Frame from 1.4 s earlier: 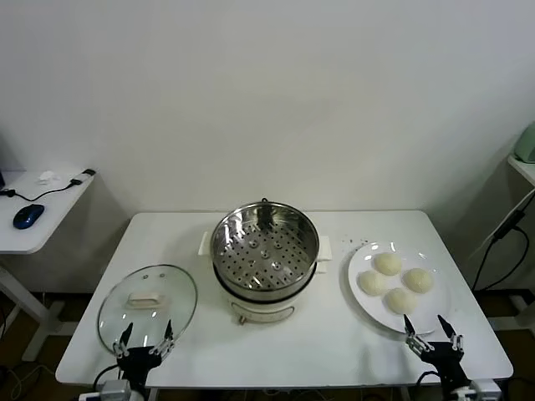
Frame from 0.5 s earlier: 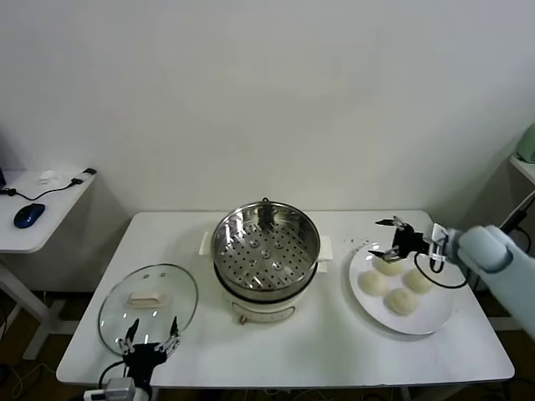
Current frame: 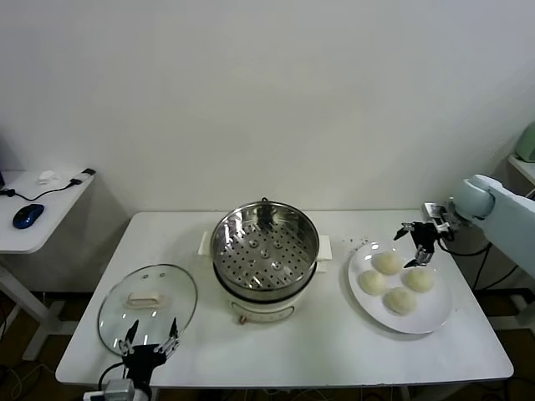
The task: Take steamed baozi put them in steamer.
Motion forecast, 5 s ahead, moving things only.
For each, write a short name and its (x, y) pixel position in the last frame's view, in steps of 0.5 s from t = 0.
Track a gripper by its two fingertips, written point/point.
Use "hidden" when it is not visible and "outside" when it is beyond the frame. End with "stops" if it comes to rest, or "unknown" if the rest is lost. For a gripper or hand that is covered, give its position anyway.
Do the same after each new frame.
white baozi: (388, 263) (387, 262) (386, 261) (363, 223) (297, 212) (271, 220) (266, 228) stops
robot's left gripper: (138, 321)/(175, 318) (138, 325)/(174, 322) (139, 325)/(176, 322) (146, 325)/(182, 323) (156, 325)/(192, 325) (162, 326)/(198, 327) (162, 326)/(198, 326) (162, 325)/(199, 326) (169, 324)/(205, 326) stops
robot's right gripper: (399, 243)/(408, 270) (392, 249)/(398, 274) (388, 254)/(392, 273) (360, 200)/(368, 221) (271, 210)/(294, 224) (257, 218)/(280, 224) (253, 226)/(280, 232) (266, 202)/(295, 215) (370, 212)/(389, 239) (384, 260)/(392, 289) (375, 268)/(379, 295)

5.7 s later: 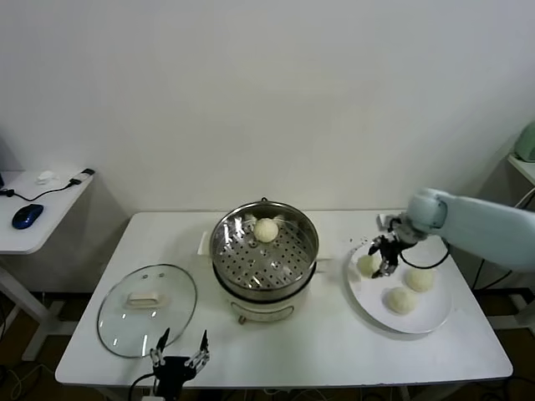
white baozi: (369, 266) (330, 235) (269, 233) (244, 244) (237, 251) stops
white baozi: (401, 301) (401, 301) (401, 301) (401, 301) (401, 301) (401, 301) (401, 301) (401, 301) (400, 294) (388, 257) (325, 234)
robot's left gripper: (170, 328)/(206, 329) (176, 324)/(212, 326) (181, 324)/(216, 327) (182, 323)/(218, 326) (183, 323)/(218, 326) (181, 320)/(216, 323) (172, 315)/(208, 317) (164, 316)/(201, 317) stops
robot's right gripper: (371, 247)/(375, 269) (316, 189)/(320, 214) (261, 222)/(263, 246) (243, 238)/(244, 261) (244, 229)/(246, 258) (349, 216)/(359, 246) (410, 267)/(418, 298) (407, 283)/(414, 313) (399, 287)/(404, 312) (387, 252)/(393, 274) (297, 212)/(318, 231)

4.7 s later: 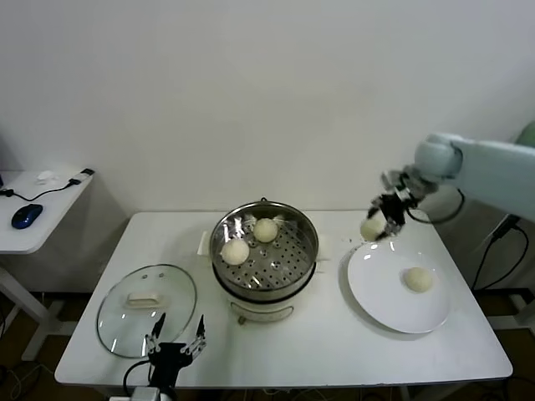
white baozi: (373, 230) (293, 236) (266, 272) (261, 275) stops
white baozi: (419, 280) (419, 280) (419, 280) (419, 280) (419, 280) (419, 280) (419, 280) (417, 279) (413, 267) (394, 243) (331, 211)
robot's left gripper: (165, 314)/(202, 315) (165, 314)/(202, 315) (161, 316)/(198, 317) (162, 317)/(198, 317) (165, 316)/(202, 317) (168, 317)/(204, 319) (165, 320)/(202, 322) (162, 323)/(199, 324) (163, 324)/(200, 325) (169, 320)/(206, 322) (177, 317)/(214, 320)
robot's right gripper: (360, 212)/(370, 234) (277, 237)/(302, 250) (252, 272)/(278, 275) (244, 275)/(278, 278) (306, 206)/(335, 223) (410, 213)/(426, 241) (427, 252)/(437, 280) (418, 265)/(427, 291) (416, 267)/(422, 288) (395, 228)/(402, 248) (319, 199)/(328, 221)

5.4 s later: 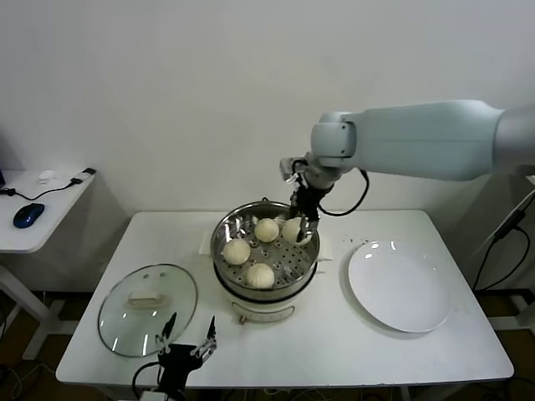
white baozi: (297, 231) (293, 248) stops
robot's left gripper: (177, 314)/(213, 316) (177, 312)/(214, 315) (178, 310)/(214, 312) (174, 300)/(210, 303) (162, 283)/(199, 287) (136, 275)/(174, 283) (127, 290)/(150, 305) (130, 293)/(144, 309) (135, 282)/(145, 298) (138, 284)/(143, 293) (140, 291)/(141, 292)
robot's right gripper: (294, 221)/(301, 243) (290, 238)/(295, 259) (284, 227)/(291, 255) (310, 164)/(301, 192) (355, 174)/(333, 194) (413, 244)/(384, 250) (417, 293)/(386, 294) (422, 301)/(391, 301) (422, 302)/(390, 302) (421, 303)/(389, 303) (423, 299)/(391, 299)

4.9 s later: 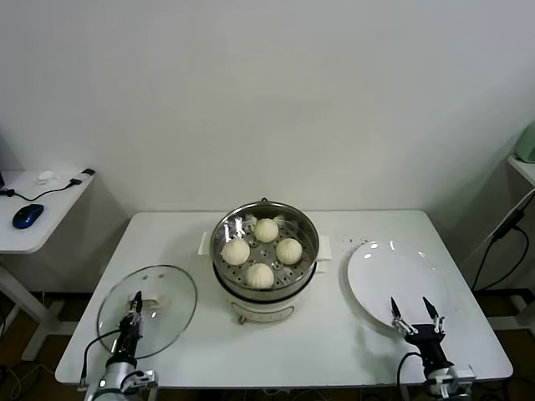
glass lid with white handle: (147, 312) (136, 285) (172, 254) (225, 246) (269, 245) stops
robot's left gripper: (141, 291)/(141, 293) (127, 268)/(129, 269) (150, 227)/(151, 228) (218, 217)/(219, 219) (263, 216)/(264, 218) (267, 218)/(267, 220) (258, 220)/(258, 222) (262, 218)/(265, 232) (238, 205)/(262, 228) (154, 236)/(191, 242) (134, 272)/(169, 271)
robot's right gripper: (422, 300)/(390, 301) (429, 293)/(395, 293) (429, 291)/(395, 292) (430, 292)/(396, 293) (432, 297)/(398, 298) (436, 298)/(402, 298) (432, 299)/(398, 299) (432, 296)/(398, 297) (428, 292)/(394, 293) (421, 288)/(388, 289) (417, 290)/(384, 291)

